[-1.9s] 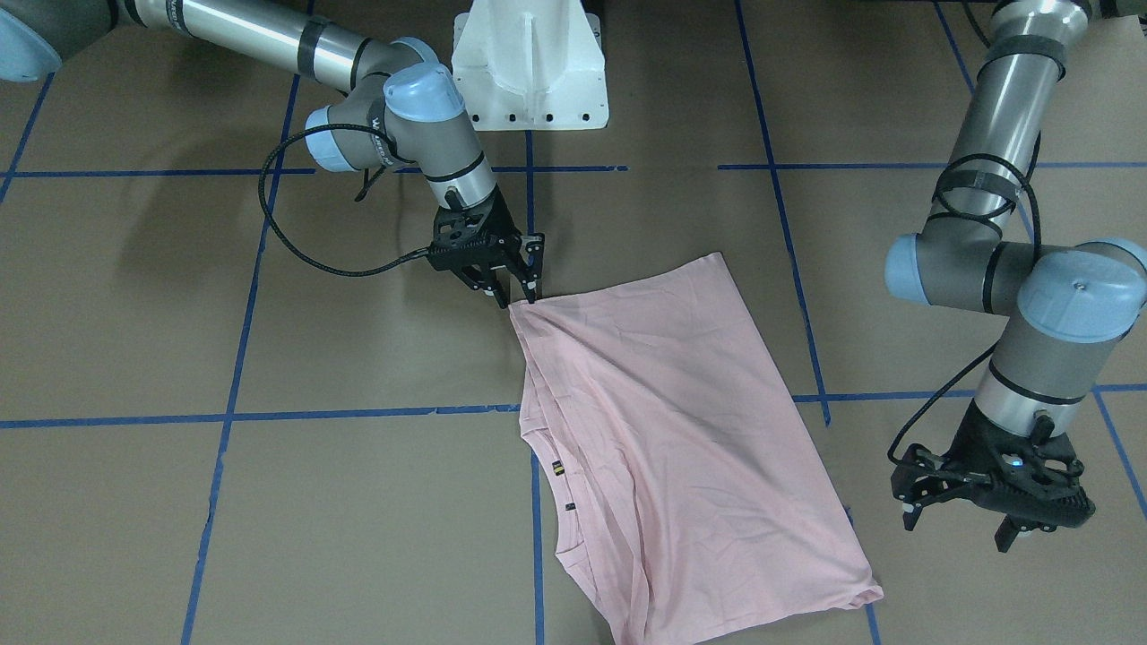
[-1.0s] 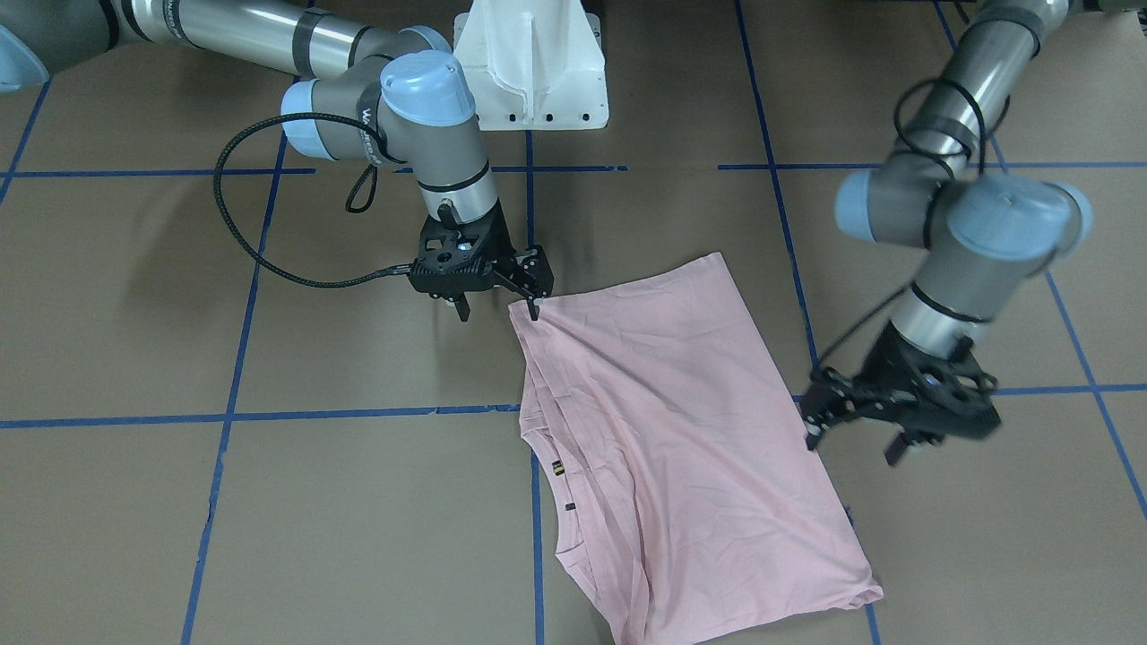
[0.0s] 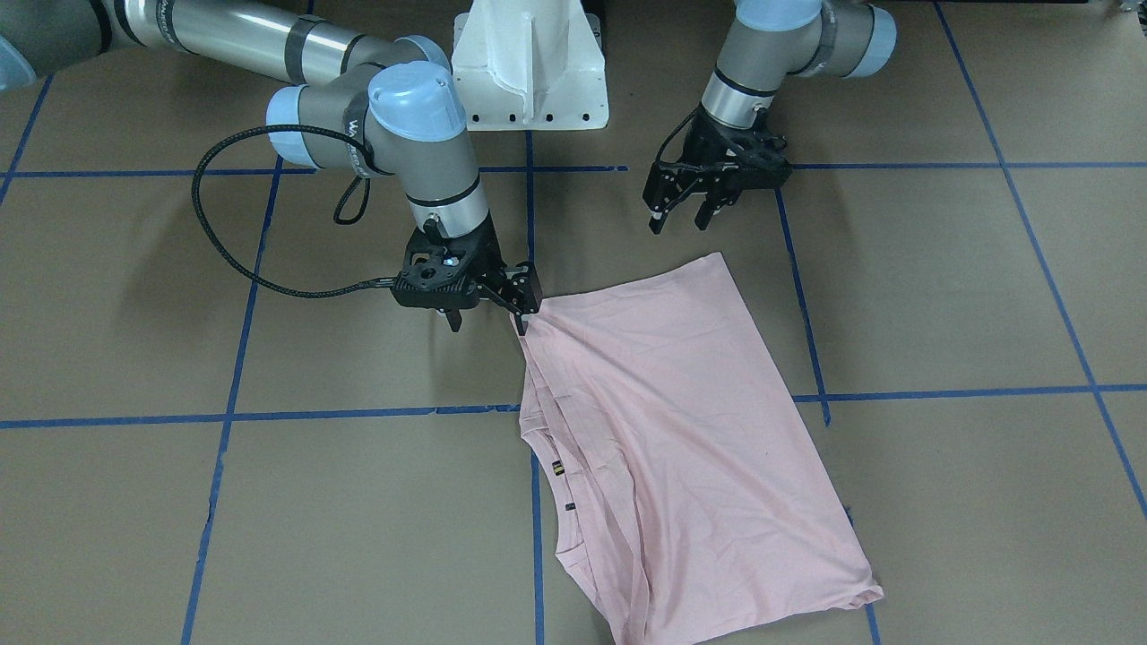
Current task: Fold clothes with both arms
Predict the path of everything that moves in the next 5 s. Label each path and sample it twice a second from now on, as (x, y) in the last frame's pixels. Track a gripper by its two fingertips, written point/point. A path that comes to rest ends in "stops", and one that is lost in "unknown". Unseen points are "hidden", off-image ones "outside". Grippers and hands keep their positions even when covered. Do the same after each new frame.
robot's left gripper: (698, 227)/(654, 230) (696, 227)/(657, 232) (719, 252)/(679, 257) (732, 265)/(691, 270) (730, 268)/(695, 273) (710, 271)/(710, 271) stops
robot's right gripper: (522, 331)/(460, 328) (524, 329)/(462, 326) (523, 329)/(461, 327) (523, 329)/(461, 326) (523, 329)/(460, 327) (523, 332)/(465, 326) (547, 342)/(507, 332) (559, 330)/(516, 319) (567, 327)/(527, 316) (557, 330)/(535, 324) (549, 331)/(545, 330)

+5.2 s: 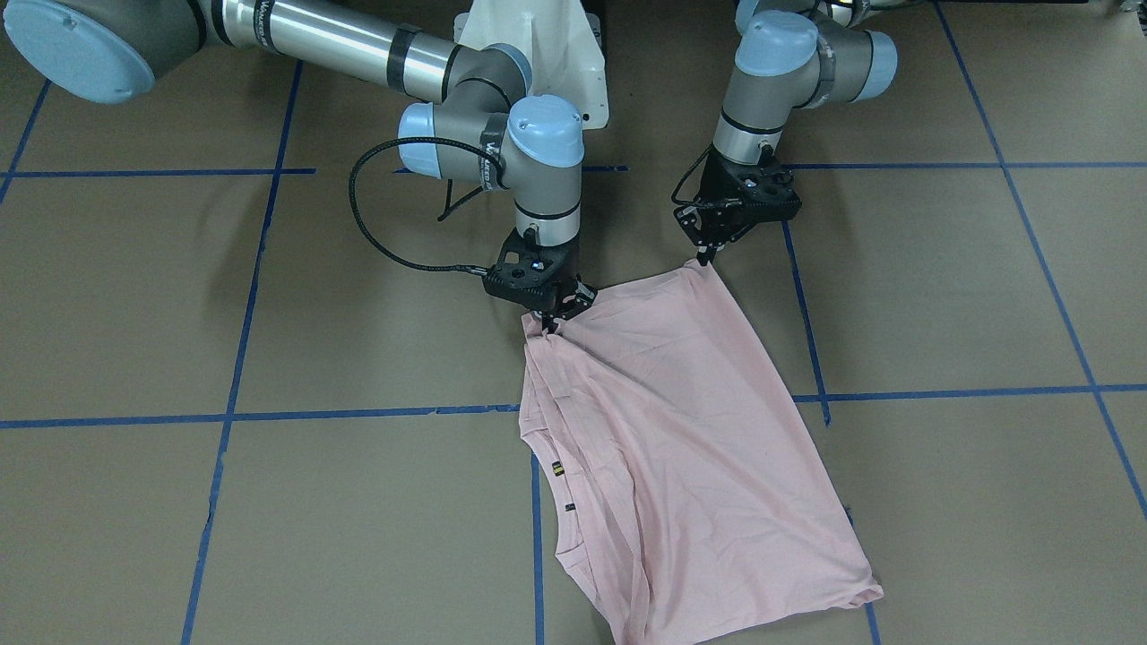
pink T-shirt: (681, 457) (681, 455) (678, 446) (634, 363) (591, 280) (582, 284) (578, 299) (576, 319) (577, 335) stops
robot's left gripper: (704, 264)/(703, 264) (701, 263)/(700, 263) (701, 257)/(700, 257) (702, 224)/(701, 224) (692, 123)/(691, 123) (664, 101)/(663, 100) (684, 212)/(684, 212) (720, 326)/(705, 326) (829, 394)/(759, 382) (1060, 402)/(965, 370) outside
robot's right gripper: (551, 330)/(549, 330) (554, 328)/(552, 328) (556, 311)/(554, 311) (533, 243)/(531, 243) (493, 136)/(491, 136) (477, 103)/(476, 103) (495, 236)/(493, 236) (506, 356)/(496, 354) (488, 406)/(432, 398) (326, 422)/(243, 427) outside

